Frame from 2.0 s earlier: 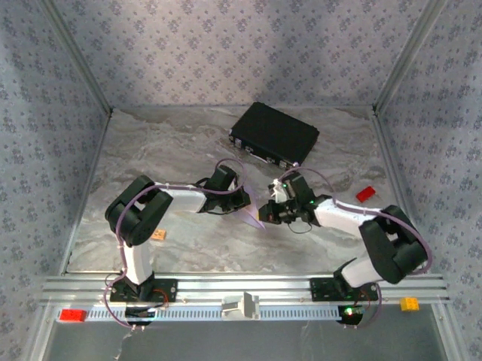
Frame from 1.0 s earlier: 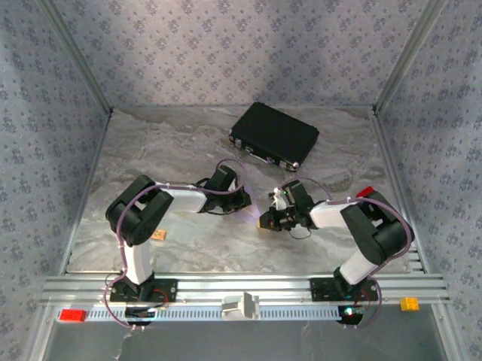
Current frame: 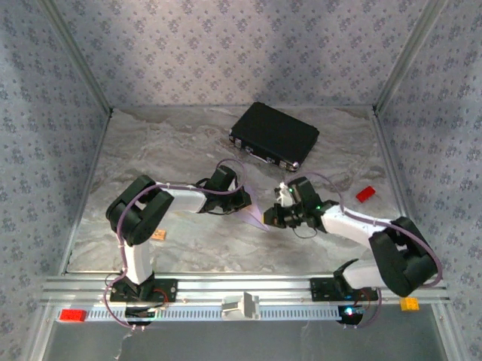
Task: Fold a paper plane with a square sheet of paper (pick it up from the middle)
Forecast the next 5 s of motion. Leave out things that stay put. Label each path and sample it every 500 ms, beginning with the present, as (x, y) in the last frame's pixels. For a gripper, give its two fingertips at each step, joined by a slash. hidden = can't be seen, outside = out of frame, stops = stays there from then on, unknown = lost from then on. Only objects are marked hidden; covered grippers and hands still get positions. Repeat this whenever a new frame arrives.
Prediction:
robot's left gripper: (249, 204)/(250, 203) (249, 204)/(250, 203) (249, 204)/(251, 203) (251, 200)/(253, 200) (255, 208)/(256, 208) (247, 200)/(248, 199) (236, 189)/(237, 189) (227, 183)/(228, 182) (254, 197)/(255, 197) (253, 205)/(254, 205) (254, 204)/(255, 204)
robot's right gripper: (262, 221)/(262, 221) (253, 215)/(253, 215) (257, 218)/(257, 218) (258, 217)/(258, 218) (258, 217)/(258, 218) (258, 218)/(258, 218) (258, 218)/(258, 218) (258, 218)/(258, 218) (257, 218)/(257, 218) (257, 220)/(257, 220) (254, 216)/(254, 216)

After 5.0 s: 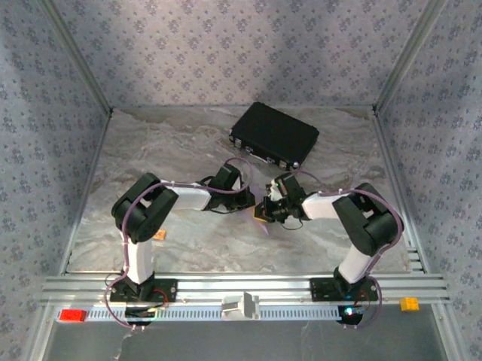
robot's left gripper: (254, 204)/(255, 204) (255, 204)/(255, 204) (255, 204)/(255, 204) (255, 204)/(255, 204) (254, 204)/(255, 204) (256, 200)/(256, 200) (258, 211)/(258, 211) (247, 198)/(247, 198) (236, 185)/(236, 185) (248, 186)/(248, 186) (257, 205)/(257, 205)
robot's right gripper: (254, 216)/(254, 216) (264, 229)/(264, 229) (256, 227)/(257, 227) (267, 238)/(267, 238) (259, 222)/(259, 222) (261, 226)/(261, 226) stops

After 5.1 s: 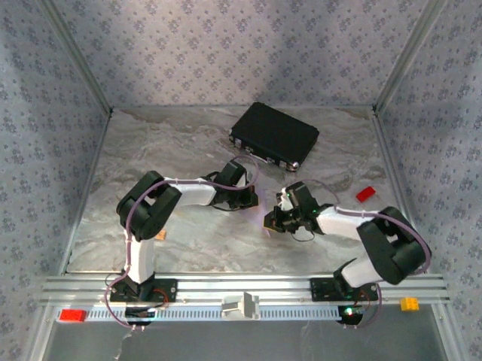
robot's right gripper: (263, 224)/(263, 225) (263, 229)/(263, 229) (270, 236)/(270, 236) (264, 229)/(264, 229) (273, 236)/(275, 237) (271, 233)/(276, 236) (270, 233)/(274, 237) (266, 229)/(271, 232) (268, 229)/(273, 232) (268, 231)/(273, 234) (271, 230)/(276, 234)

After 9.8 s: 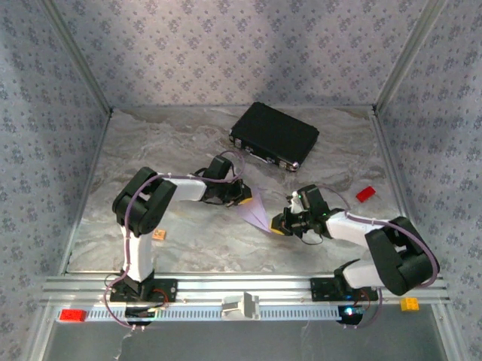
purple folded paper: (252, 208) (260, 198) (269, 188) (269, 184) (261, 188) (244, 206) (242, 211) stops
robot's left gripper: (250, 199)/(251, 198) (240, 181)/(250, 177) (224, 186)/(235, 181) (206, 187)/(218, 183) (186, 194)/(199, 188) (176, 197)/(190, 189) (179, 199)/(192, 191) (187, 205)/(199, 197) (188, 206)/(201, 197) (191, 206)/(200, 200) (193, 206)/(202, 200)
robot's right gripper: (270, 227)/(270, 227) (273, 218)/(273, 218) (281, 210)/(281, 210) (292, 205)/(292, 205) (282, 209)/(282, 209) (255, 225)/(255, 224) (249, 222)/(256, 218) (263, 211)/(271, 212) (263, 213)/(270, 214) (250, 215)/(252, 215) (242, 220)/(243, 221)

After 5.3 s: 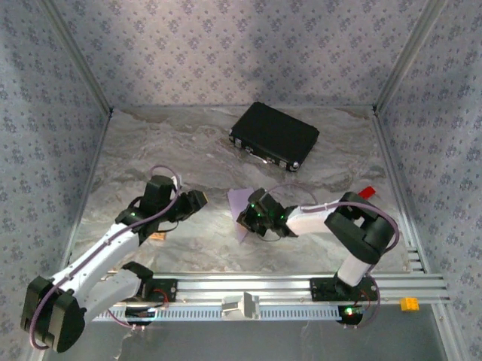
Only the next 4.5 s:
robot's left gripper: (199, 205)/(206, 200) (213, 204)/(216, 201) (236, 200)/(237, 199) (234, 205)/(234, 204) (234, 205)/(234, 204) (234, 205)/(234, 204) (234, 205)/(234, 205) (237, 203)/(240, 201) (239, 211)/(239, 211) (239, 212)/(239, 212)
robot's right gripper: (239, 221)/(240, 222) (250, 201)/(251, 202) (258, 209)/(260, 210) (255, 216)/(259, 219) (249, 215)/(254, 219) (248, 208)/(252, 212) (248, 206)/(251, 209) (257, 211)/(257, 211) (256, 210)/(257, 212) (251, 207)/(254, 210)

